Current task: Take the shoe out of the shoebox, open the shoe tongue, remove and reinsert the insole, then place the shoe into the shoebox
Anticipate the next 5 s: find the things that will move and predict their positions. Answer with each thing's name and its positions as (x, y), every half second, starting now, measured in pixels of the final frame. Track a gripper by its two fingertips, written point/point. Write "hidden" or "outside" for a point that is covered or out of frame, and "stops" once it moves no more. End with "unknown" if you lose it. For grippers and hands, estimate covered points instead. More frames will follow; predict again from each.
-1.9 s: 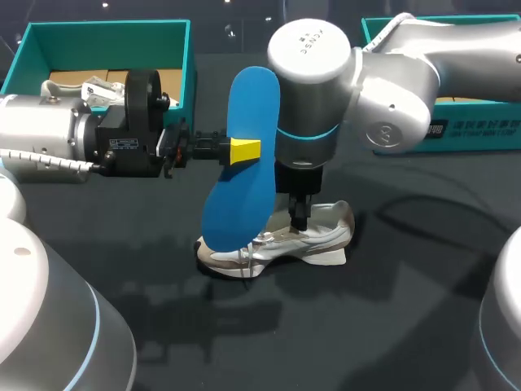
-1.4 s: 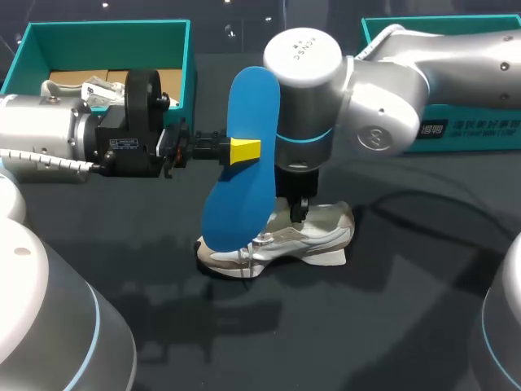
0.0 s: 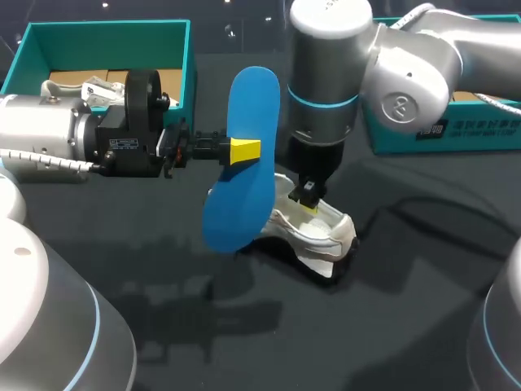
white and beige sneaker: (285, 223) (306, 209) (305, 214) (302, 220) (300, 225) stops
blue and black insole: (243, 162) (243, 162) (243, 162) (243, 162) (243, 162) (243, 161) (243, 157) (243, 153) (246, 135) (252, 113) (267, 118)
robot's left gripper: (259, 148)/(259, 149) (259, 148)/(259, 149) (259, 148)/(259, 149) (259, 148)/(259, 149) (259, 148)/(259, 149) (259, 148)/(259, 149) (259, 148)/(259, 149) (259, 148)/(259, 149) (255, 125)/(255, 128) (263, 116)/(263, 119) (273, 119)/(273, 123)
robot's right gripper: (311, 214)/(312, 213) (323, 211)/(325, 210) (322, 222)/(325, 222) (320, 230)/(322, 231) (317, 235)/(319, 235) (318, 240)/(320, 240) (311, 224)/(340, 229) (320, 208)/(354, 221) (351, 164)/(371, 194) (363, 159)/(373, 195) (370, 122)/(371, 166)

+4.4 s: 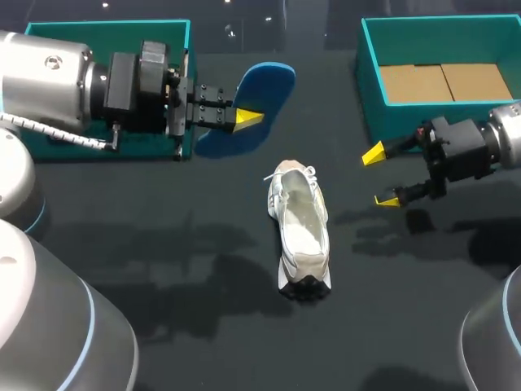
blue and black insole: (248, 112) (265, 116) (274, 125) (274, 130) (273, 135) (278, 136) (288, 134) (299, 132) (306, 130) (310, 133) (313, 132)
robot's left gripper: (262, 114)/(262, 117) (269, 121)/(269, 124) (281, 126)/(281, 129) (283, 148)/(283, 150) (285, 150)/(284, 152) (293, 152)/(293, 154) (304, 148)/(303, 150) (314, 147)/(313, 149) (321, 146)/(321, 148) (325, 149)/(324, 151) (323, 144)/(321, 152)
robot's right gripper: (363, 165)/(374, 199) (366, 128)/(370, 171) (371, 127)/(370, 171) (354, 110)/(350, 153) (344, 107)/(340, 150) (329, 112)/(326, 149) (313, 113)/(313, 147) (301, 122)/(302, 142) (296, 128)/(297, 141) (297, 131)/(297, 139) (298, 135)/(298, 137)

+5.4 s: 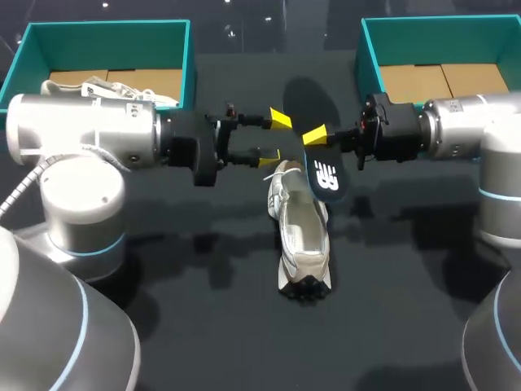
blue and black insole: (316, 138) (311, 150) stops
robot's left gripper: (288, 127)/(278, 155) (271, 120)/(259, 155) (273, 90)/(251, 127) (285, 70)/(254, 107) (305, 62)/(261, 92) (321, 68)/(270, 87) (330, 79)/(278, 84) (336, 72)/(284, 79) (309, 75)/(258, 91) (282, 86)/(238, 112) (273, 83)/(242, 119)
robot's right gripper: (302, 143)/(302, 145) (297, 154)/(297, 156) stops

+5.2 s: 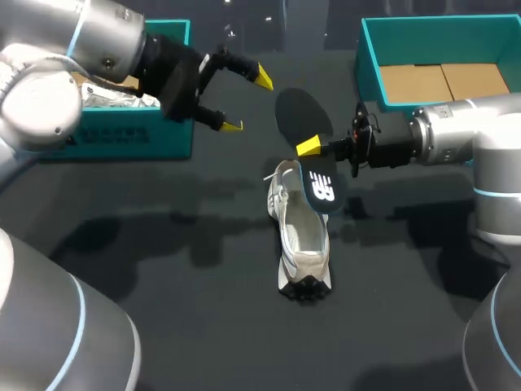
blue and black insole: (310, 149) (310, 149) (310, 149) (310, 150) (309, 152) (306, 153) (304, 152) (304, 151) (296, 153) (291, 160) (287, 168)
robot's left gripper: (269, 90)/(242, 125) (260, 95)/(248, 134) (267, 111)/(263, 148) (287, 122)/(285, 149) (302, 127)/(300, 143) (306, 131)/(304, 144) (310, 135)/(309, 143) (312, 140)/(311, 142) (305, 140)/(305, 142) (289, 148)/(289, 150) (290, 158)/(290, 160)
robot's right gripper: (296, 153)/(296, 155) (296, 153)/(296, 155) (296, 153)/(296, 155) (296, 153)/(296, 155) (295, 155)/(295, 157) (292, 157)/(291, 159) (290, 156)/(290, 158) (290, 155)/(290, 157) (304, 150)/(302, 168) (331, 146)/(326, 174) (333, 168)/(330, 182)

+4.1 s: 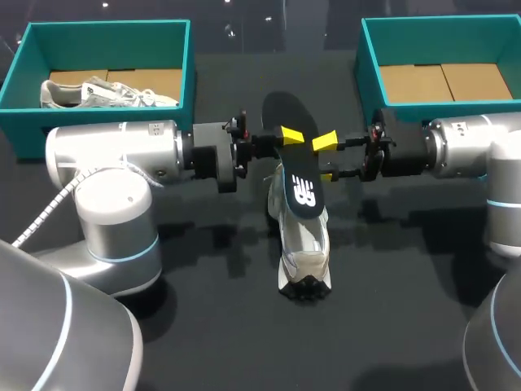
blue and black insole: (295, 153) (291, 161) (287, 169) (282, 178) (287, 185) (292, 197) (296, 214) (300, 231) (304, 242) (308, 245) (312, 248)
robot's left gripper: (302, 141)/(302, 143) (287, 148)/(287, 150) (288, 159)/(288, 162) (291, 170)/(291, 174) (291, 170)/(290, 174) (298, 202)/(297, 206) (300, 228)/(300, 231) (306, 236)/(306, 239) (314, 245)/(314, 248) (319, 251)/(318, 254) (321, 251)/(320, 254)
robot's right gripper: (312, 149)/(309, 170) (331, 146)/(326, 174) (338, 174)/(334, 184) (353, 212)/(350, 200) (350, 214)/(349, 196) (368, 243)/(361, 208) (363, 277)/(357, 231) (355, 280)/(353, 236) (335, 271)/(334, 230) stops

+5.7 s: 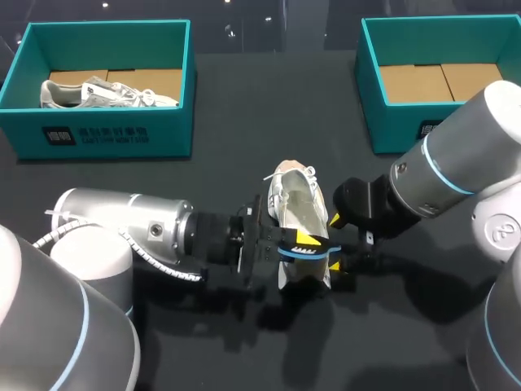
blue and black insole: (309, 245) (308, 242) (310, 239) (312, 236) (313, 233) (311, 234) (308, 235) (306, 236) (304, 236) (304, 236) (301, 232)
robot's left gripper: (320, 249)/(320, 252) (320, 244)/(320, 248) (319, 239)/(319, 242) (327, 236)/(328, 239) (325, 236)/(326, 239) (319, 238)/(319, 241) (318, 237)/(318, 240) (316, 238)/(316, 240) (313, 239)/(313, 242) (312, 239)/(312, 242) (309, 236)/(309, 239)

